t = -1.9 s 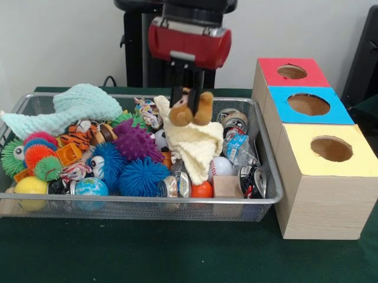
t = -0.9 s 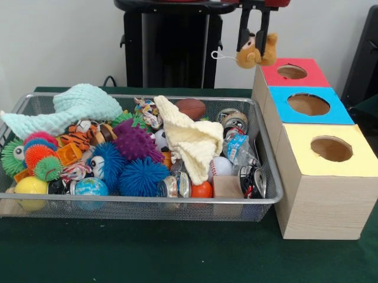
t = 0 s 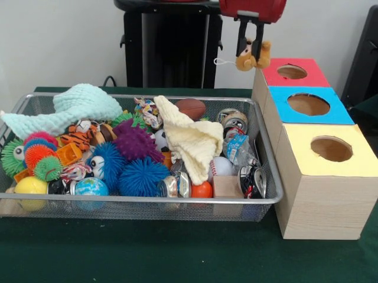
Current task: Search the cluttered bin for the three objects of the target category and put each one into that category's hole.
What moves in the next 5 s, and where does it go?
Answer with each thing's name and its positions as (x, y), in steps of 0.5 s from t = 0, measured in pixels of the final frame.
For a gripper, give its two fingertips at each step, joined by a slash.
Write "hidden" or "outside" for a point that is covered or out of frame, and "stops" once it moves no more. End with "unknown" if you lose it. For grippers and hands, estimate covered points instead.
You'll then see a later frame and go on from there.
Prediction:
small brown plush bear: (253, 56) (270, 55) (303, 51) (319, 57) (309, 73) (290, 81) (295, 77) (307, 74) (306, 70) (296, 66) (284, 64)
gripper: (245, 57)/(242, 57) (257, 58)/(254, 57) (292, 52)/(289, 51) (315, 56)/(312, 56) (304, 71)/(301, 71) (283, 82)/(280, 82) (283, 78)/(280, 77) (299, 75)/(296, 74) (301, 73)/(298, 72) (289, 67)/(286, 67) (275, 64)/(273, 63)

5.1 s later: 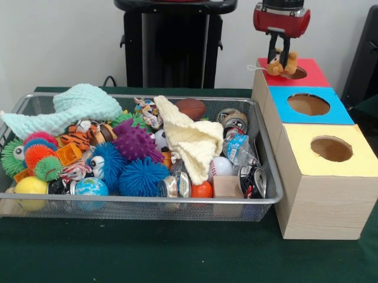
small brown plush bear: (282, 64) (282, 67) (283, 67) (289, 69) (292, 70) (292, 71) (293, 71) (292, 71) (292, 71) (293, 71) (295, 70)
gripper: (274, 64)/(271, 64) (274, 69)/(271, 68) (276, 70)/(273, 69) (284, 71)/(281, 70) (286, 72)/(283, 72) (285, 75)/(282, 75) (285, 79)/(282, 79) (283, 83)/(280, 82) (285, 84)/(282, 83) (286, 83)/(282, 83) (288, 82)/(285, 82)

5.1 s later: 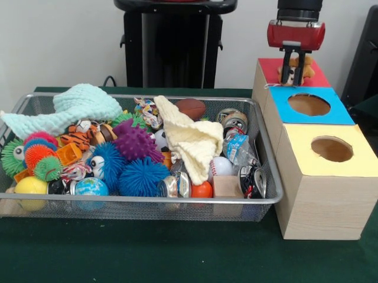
small brown plush bear: (296, 70) (299, 66) (298, 61) (299, 58) (300, 58) (299, 61) (297, 65) (297, 61) (298, 58) hidden hidden
gripper: (288, 81)/(285, 80) (291, 74)/(288, 73) (288, 67)/(286, 66) (289, 64)/(286, 64) (290, 64)/(288, 64) (292, 65)/(283, 63) (297, 65)/(279, 63) (299, 58)/(281, 56) (303, 27)/(285, 24) (308, 12)/(289, 10) (305, 11)/(291, 9)

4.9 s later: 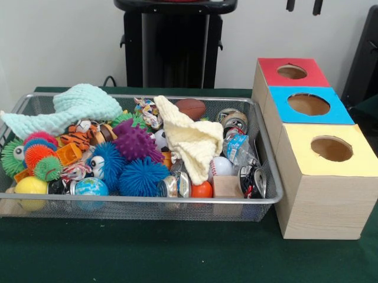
gripper: (308, 12)/(289, 9) (287, 12)/(287, 12) (237, 30)/(237, 30) (223, 45)/(223, 45) (223, 54)/(223, 54) (217, 62)/(217, 62) (189, 63)/(189, 63) (168, 60)/(168, 60) (160, 78)/(160, 78) (152, 109)/(152, 109) (147, 116)/(147, 116)

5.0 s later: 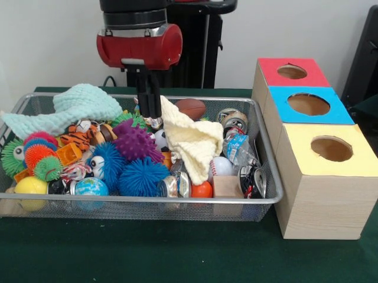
gripper: (146, 115)/(146, 115) (128, 108)/(128, 108) (102, 98)/(102, 98) (110, 79)/(110, 79) (105, 89)/(105, 89) (77, 83)/(77, 83) (48, 57)/(48, 57) (57, 67)/(57, 67) (66, 89)/(66, 89) (87, 103)/(62, 99) (103, 106)/(77, 102)

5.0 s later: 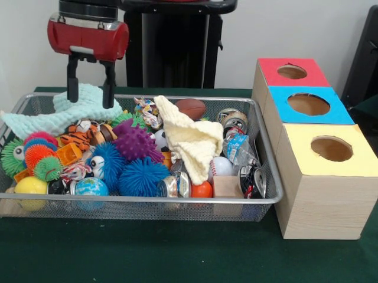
gripper: (101, 106)/(74, 101) (122, 113)/(97, 109) (122, 122)/(98, 117) (113, 117)/(92, 113) (96, 117)/(76, 112) (98, 129)/(79, 124) (109, 141)/(90, 136) (108, 140)/(90, 135) (84, 121)/(67, 116) (77, 114)/(60, 108) (88, 123)/(72, 117)

